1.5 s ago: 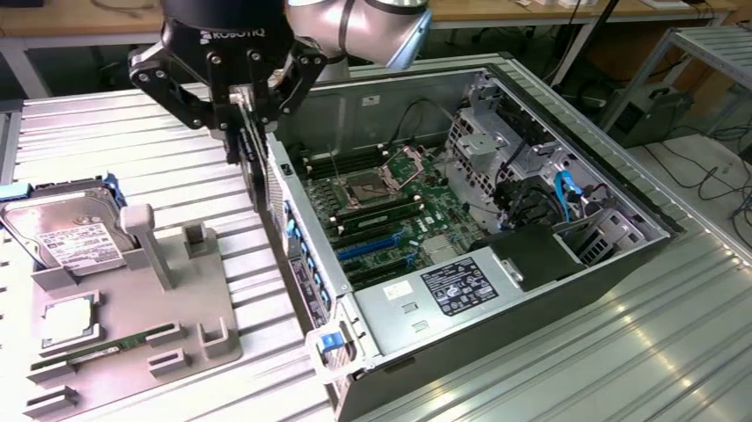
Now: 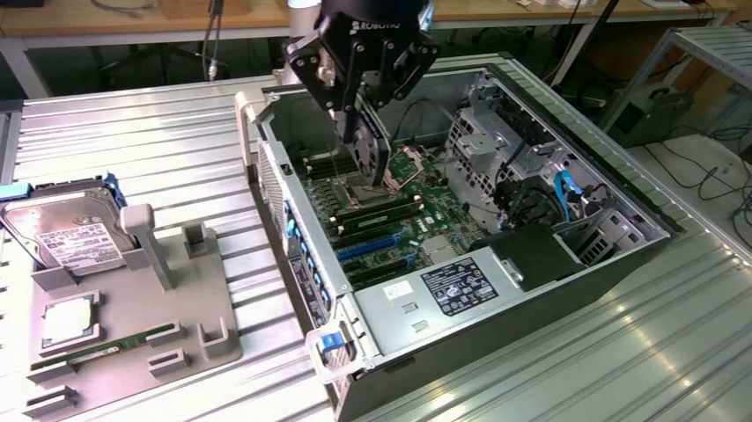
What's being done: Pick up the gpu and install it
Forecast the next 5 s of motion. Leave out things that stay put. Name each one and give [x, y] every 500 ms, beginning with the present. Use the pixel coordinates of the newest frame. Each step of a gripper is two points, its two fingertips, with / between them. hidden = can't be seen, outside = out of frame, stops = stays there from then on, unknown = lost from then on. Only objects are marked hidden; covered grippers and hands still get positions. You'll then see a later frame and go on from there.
green graphics card: [364, 130] [373, 128] [382, 126] [392, 125] [401, 123] [411, 120] [421, 118] [429, 117] [438, 115] [447, 113] [452, 112]
gripper: [365, 133]/[348, 136] [374, 131]/[357, 134] [383, 130]/[366, 133] [393, 128]/[377, 131] [403, 126]/[387, 129] [412, 125]/[397, 127] [425, 122]/[410, 125] [434, 121]/[419, 123] [443, 119]/[428, 122] [453, 117]/[439, 120] [460, 116]/[447, 118]

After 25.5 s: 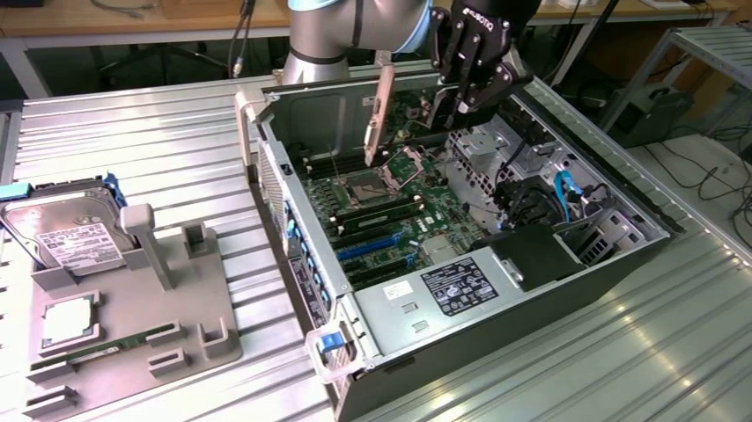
green graphics card: [435, 110] [434, 112] [433, 114] [432, 116] [431, 118] [431, 120] [430, 121] [429, 124] [427, 127] [425, 132] [425, 135]
gripper: [444, 114]/[453, 124] [443, 117]/[452, 127] [443, 118]/[452, 128] [442, 119]/[451, 129] [442, 120]/[451, 131] [441, 122]/[450, 132] [441, 123]/[450, 133] [440, 125]/[449, 136] [439, 130]/[447, 140] [437, 134]/[446, 144] [437, 136]/[445, 146]

